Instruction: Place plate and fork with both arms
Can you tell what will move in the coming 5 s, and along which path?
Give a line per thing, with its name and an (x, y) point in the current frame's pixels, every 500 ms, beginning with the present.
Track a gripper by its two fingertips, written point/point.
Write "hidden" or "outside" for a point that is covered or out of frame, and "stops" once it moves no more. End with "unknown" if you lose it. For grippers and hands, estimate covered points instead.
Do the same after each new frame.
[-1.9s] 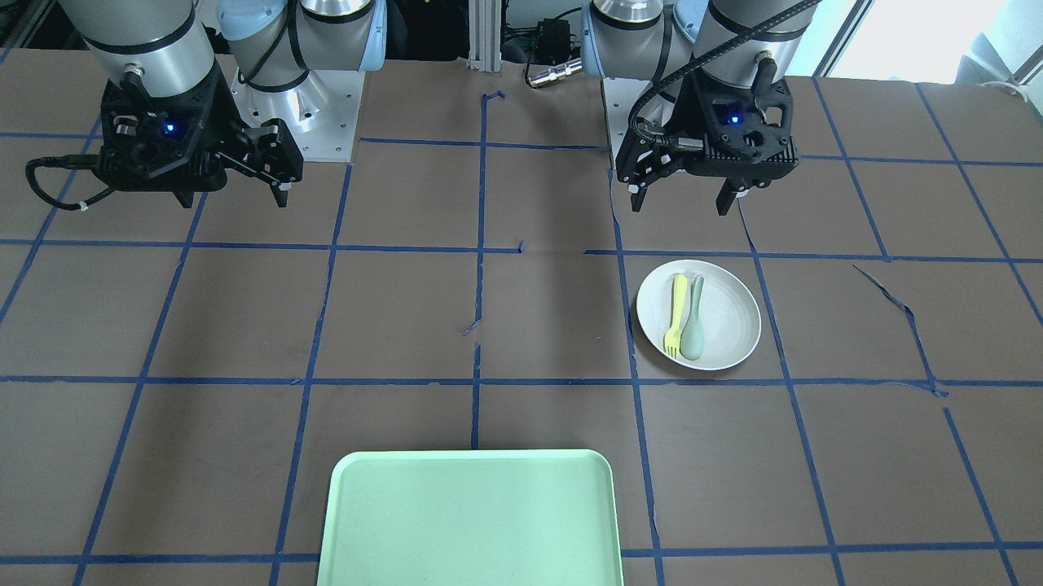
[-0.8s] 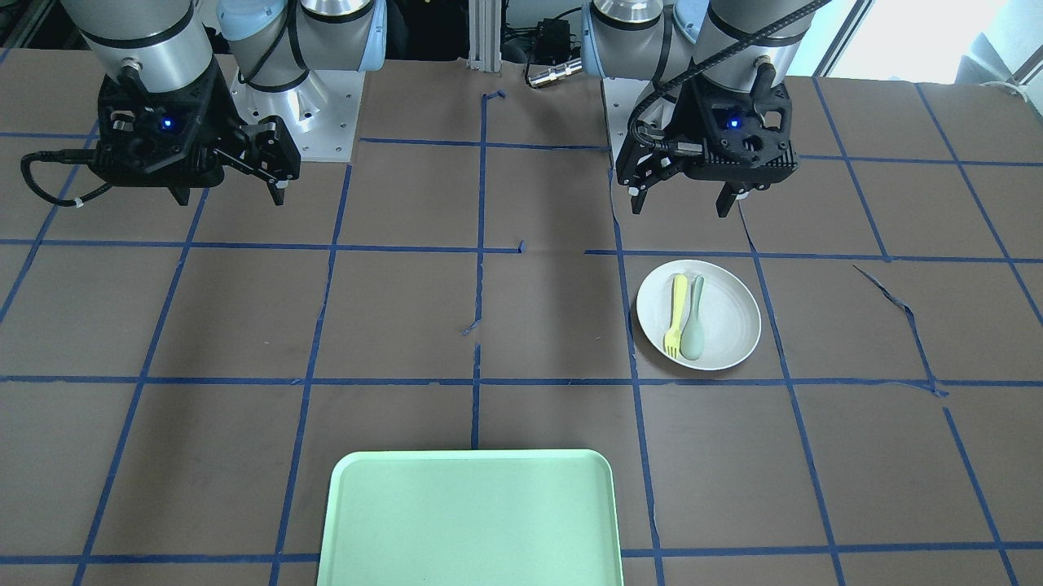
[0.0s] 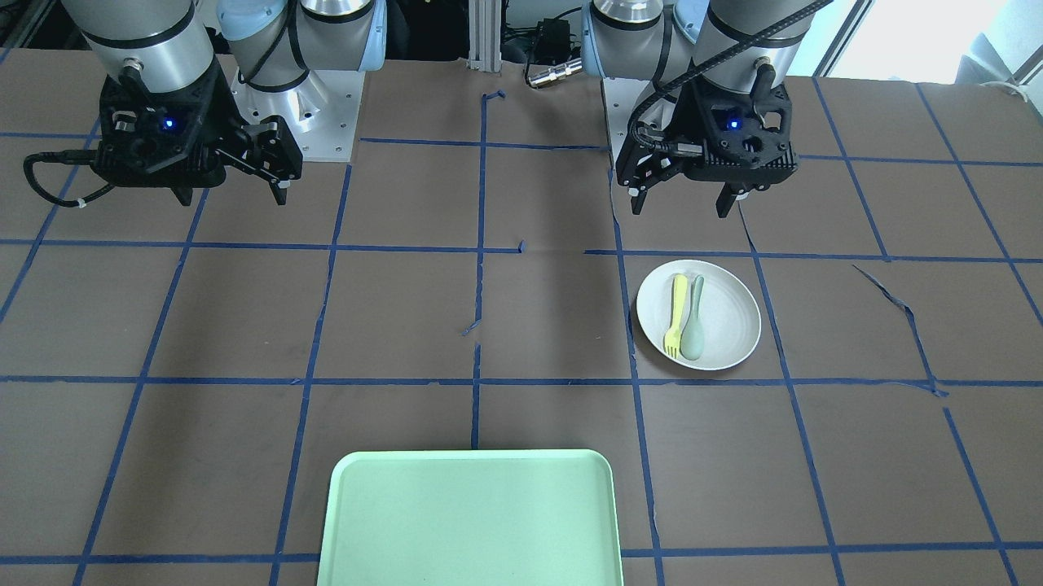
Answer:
white plate: (697, 314) (697, 314) (697, 314) (697, 314) (698, 315) (699, 317) (700, 320) (687, 338) (649, 381) (610, 425) (548, 478)
yellow fork: (675, 316) (675, 316) (675, 316) (675, 316) (675, 316) (677, 320) (678, 323) (666, 341) (627, 386) (587, 430) (528, 485)
pale green spoon: (693, 319) (693, 319) (693, 319) (693, 319) (693, 319) (695, 320) (696, 322) (684, 337) (647, 381) (610, 424) (550, 477)
robot's left gripper: (715, 213)/(637, 211) (715, 213)/(637, 211) (717, 222)/(642, 219) (751, 264)/(683, 261) (792, 302)/(736, 299) (783, 315)/(740, 315) (765, 321)/(743, 321) (751, 328)/(748, 328) (738, 358)/(735, 358) (684, 416)/(682, 416) (605, 498)/(603, 498)

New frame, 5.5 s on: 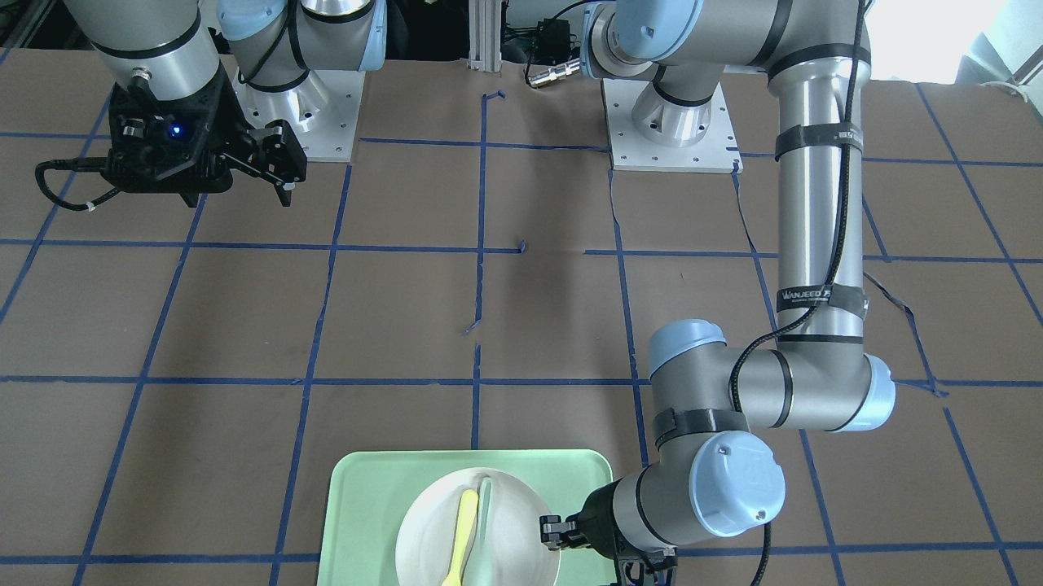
robot's left gripper: (554, 541)/(551, 541) (555, 545)/(536, 546) (648, 493)/(585, 493) (714, 353)/(645, 354) (726, 237)/(653, 235) (724, 213)/(651, 211) (723, 216)/(650, 214) (727, 219)/(654, 218) stops
robot's right gripper: (284, 202)/(199, 202) (284, 202)/(199, 203) (284, 202)/(199, 203) (284, 202)/(199, 202) (284, 202)/(198, 202) (285, 241)/(198, 243) (331, 356)/(250, 366) (440, 484)/(366, 497) (460, 539)/(394, 549) (467, 546)/(424, 551) (470, 547)/(433, 551)

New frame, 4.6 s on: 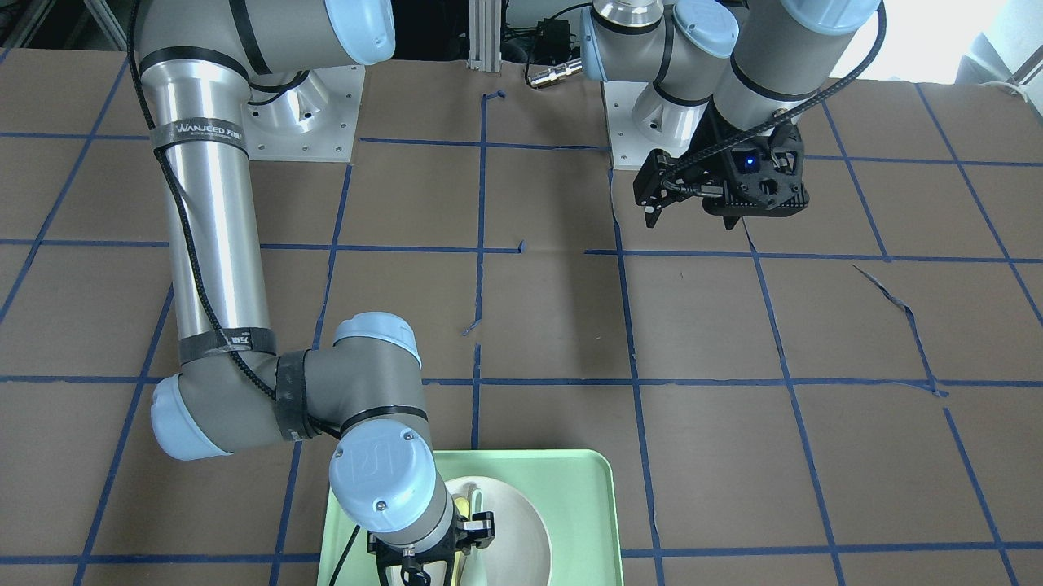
yellow fork: (455, 555) (455, 555) (455, 555) hidden hidden hidden (386, 550) stops
robot's right gripper: (469, 546)/(427, 551) (469, 547)/(433, 551) (467, 546)/(433, 549) (456, 547)/(445, 548) (452, 544)/(445, 545) (398, 540)/(391, 541) (377, 537)/(367, 538) (399, 520)/(334, 526) (320, 423)/(243, 431) (251, 264)/(170, 267) (231, 203)/(142, 206)

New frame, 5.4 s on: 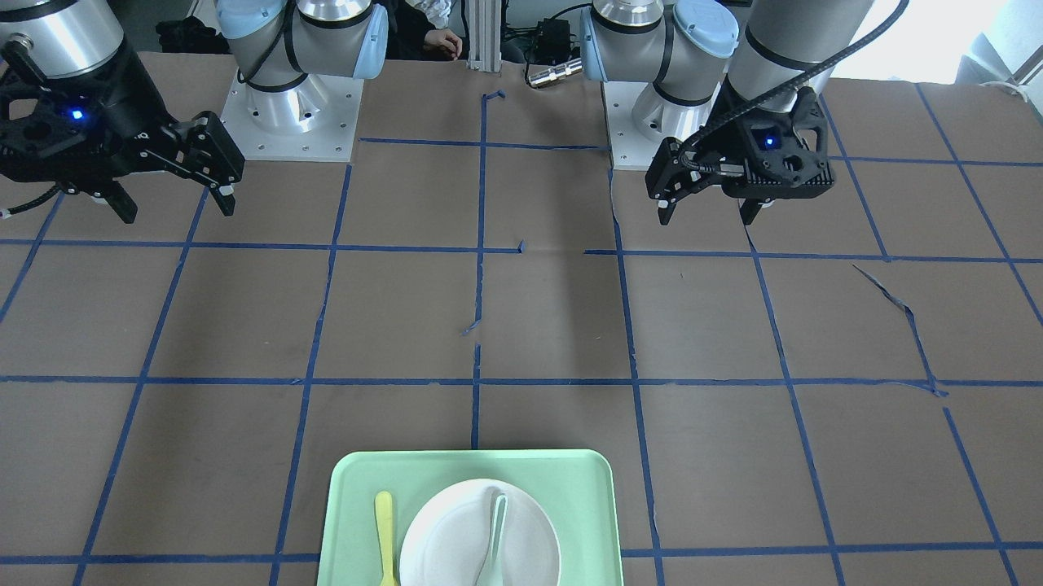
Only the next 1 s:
robot's left gripper: (739, 220)/(664, 220) (731, 214)/(653, 212) (719, 214)/(641, 212)
robot's right gripper: (228, 213)/(136, 219) (234, 216)/(144, 222) (283, 206)/(196, 215)

